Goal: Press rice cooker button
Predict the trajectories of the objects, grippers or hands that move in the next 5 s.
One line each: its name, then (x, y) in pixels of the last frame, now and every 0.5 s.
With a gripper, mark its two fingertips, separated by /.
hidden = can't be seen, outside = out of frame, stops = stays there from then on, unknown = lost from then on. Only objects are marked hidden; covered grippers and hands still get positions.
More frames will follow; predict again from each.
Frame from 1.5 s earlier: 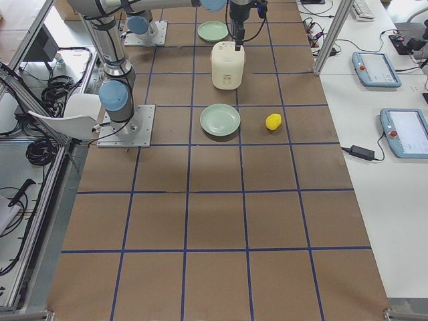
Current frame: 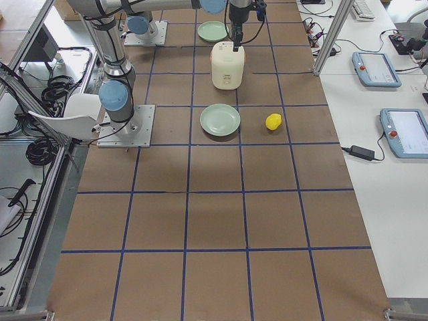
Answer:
black robot gripper: (236, 51)/(236, 49) (231, 47)/(231, 45) (232, 50)/(232, 48) (233, 54)/(233, 52) (233, 57)/(233, 55) stops

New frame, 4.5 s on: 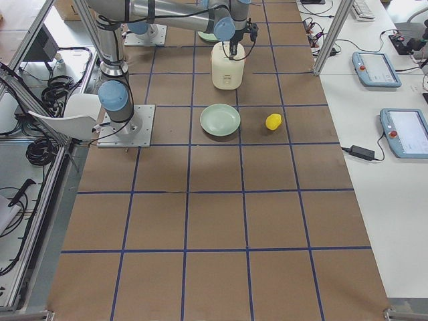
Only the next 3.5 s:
cream rice cooker: (228, 65) (228, 64) (228, 59) (228, 54) stops
black robot gripper: (231, 60)/(231, 58) (233, 58)/(233, 56) (236, 51)/(236, 49) (240, 43)/(240, 41) (240, 44)/(240, 41) (240, 46)/(240, 44) (239, 48)/(239, 46) (239, 50)/(239, 48)

